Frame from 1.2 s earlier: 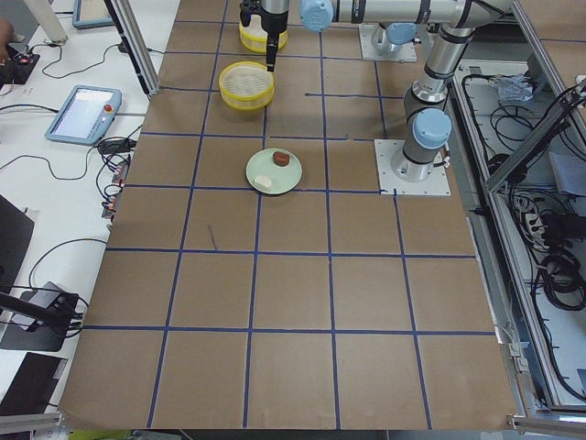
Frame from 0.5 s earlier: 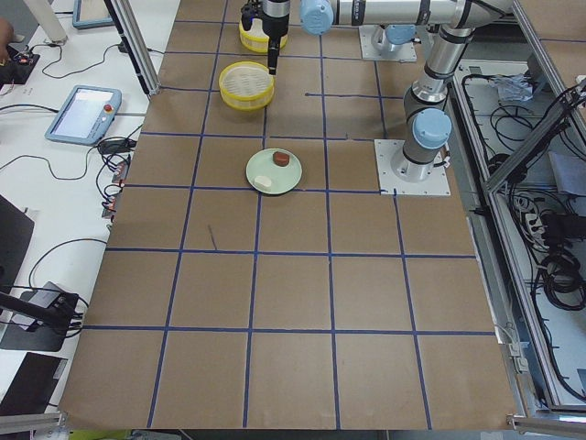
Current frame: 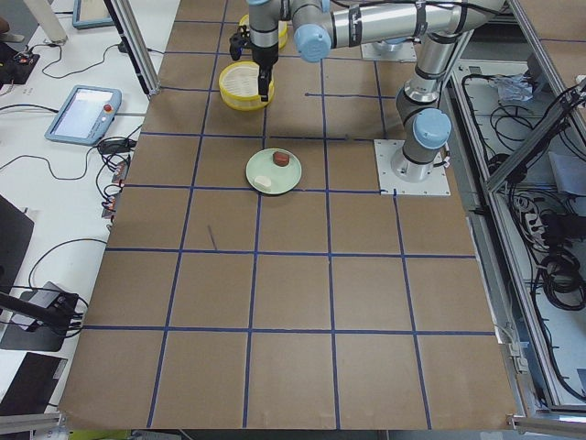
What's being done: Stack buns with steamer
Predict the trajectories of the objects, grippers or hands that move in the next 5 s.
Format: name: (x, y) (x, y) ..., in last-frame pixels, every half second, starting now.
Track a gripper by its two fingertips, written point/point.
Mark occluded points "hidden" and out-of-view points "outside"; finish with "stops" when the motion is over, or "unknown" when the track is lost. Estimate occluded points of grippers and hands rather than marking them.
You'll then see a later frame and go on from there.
white bun: (263, 181) (263, 181) (263, 181) (260, 173) (258, 164) hidden hidden hidden hidden hidden hidden
yellow steamer basket: (263, 32) (263, 32) (263, 32) (263, 32) (263, 32) hidden hidden hidden (246, 13) (244, 23) (240, 42)
right gripper: (265, 101)/(266, 89) (257, 147)/(263, 133) (249, 188)/(260, 174) (255, 180)/(258, 168) (260, 171)/(255, 163) (259, 132)/(253, 125) (256, 75)/(251, 68) (258, 99)/(255, 91) (261, 125)/(259, 116) (264, 148)/(266, 138) (268, 169)/(275, 158)
left gripper: outside outside outside outside (261, 16)/(260, 10) outside outside outside outside outside (247, 28)/(247, 23)

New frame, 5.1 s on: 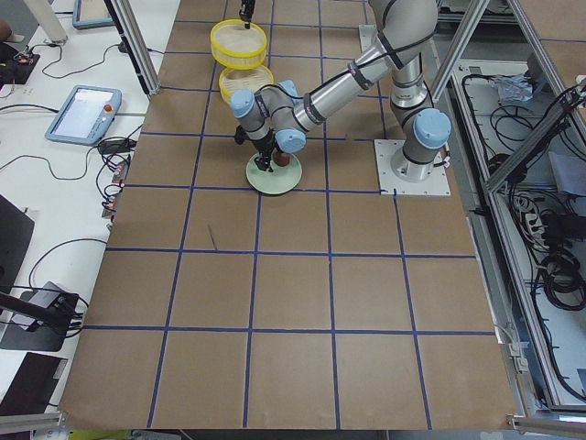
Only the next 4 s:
brown bun: (281, 159) (274, 134) (267, 109) (260, 85) (257, 79) (255, 73) stops
yellow steamer basket: (239, 45) (242, 54) (244, 63) (247, 72) stops
right gripper: (268, 171)/(277, 160) (263, 145)/(270, 134) (259, 118)/(264, 108) (254, 91)/(258, 82) (253, 84)/(256, 75) (251, 77)/(255, 69) (251, 75)/(253, 67) (252, 77)/(253, 68) (261, 69)/(262, 59)
left gripper: (247, 28)/(247, 23) (248, 38)/(248, 32) (250, 47)/(250, 42) (251, 57)/(251, 51) outside outside outside outside outside

